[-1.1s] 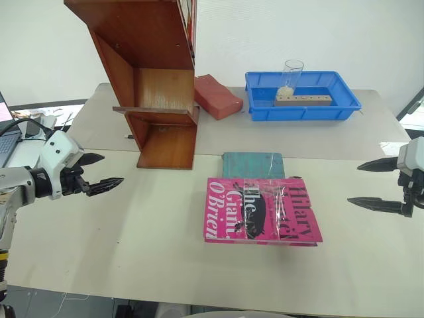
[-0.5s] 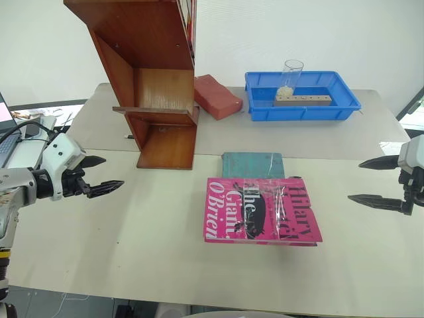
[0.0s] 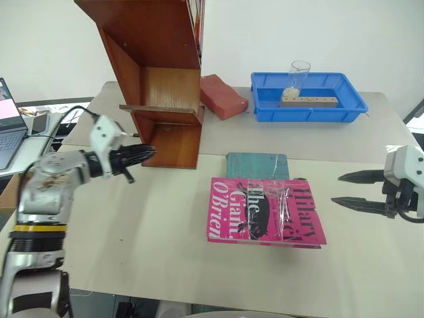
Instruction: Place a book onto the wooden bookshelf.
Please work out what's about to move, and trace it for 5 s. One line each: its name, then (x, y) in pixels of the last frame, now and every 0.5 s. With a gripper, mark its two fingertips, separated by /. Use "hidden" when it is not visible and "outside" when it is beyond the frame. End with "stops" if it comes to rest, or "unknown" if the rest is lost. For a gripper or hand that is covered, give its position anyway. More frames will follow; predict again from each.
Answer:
pink hardcover book: (264, 212) (261, 211) (266, 213) (257, 209) (249, 204) (242, 202) (245, 177) (266, 123) (288, 69) (232, 86) (170, 98)
left gripper: (154, 148)/(156, 152) (210, 166)/(211, 168) (209, 190)/(210, 193) (215, 212)/(215, 215) (222, 210)/(219, 216) (230, 204)/(224, 214) (231, 182)/(226, 193) (228, 131)/(228, 145) (225, 79)/(229, 97) (203, 82)/(203, 100) (173, 92)/(173, 108)
right gripper: (338, 178)/(331, 199) (315, 256)/(315, 258) (301, 236)/(301, 238) (297, 198)/(297, 200) (285, 193)/(285, 195) (275, 192)/(275, 194) (277, 183)/(277, 185) (303, 171)/(303, 173) (329, 159)/(329, 161) (315, 136)/(315, 139) (299, 115)/(299, 118)

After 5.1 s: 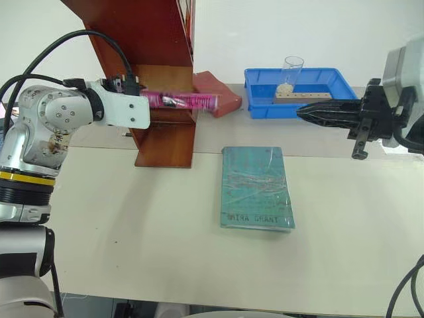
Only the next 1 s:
left gripper: (167, 93)/(167, 109) (122, 94)/(133, 124) (82, 133)/(103, 166)
right gripper: (296, 111)/(296, 114) (307, 118)/(307, 121) (324, 134)/(324, 135)

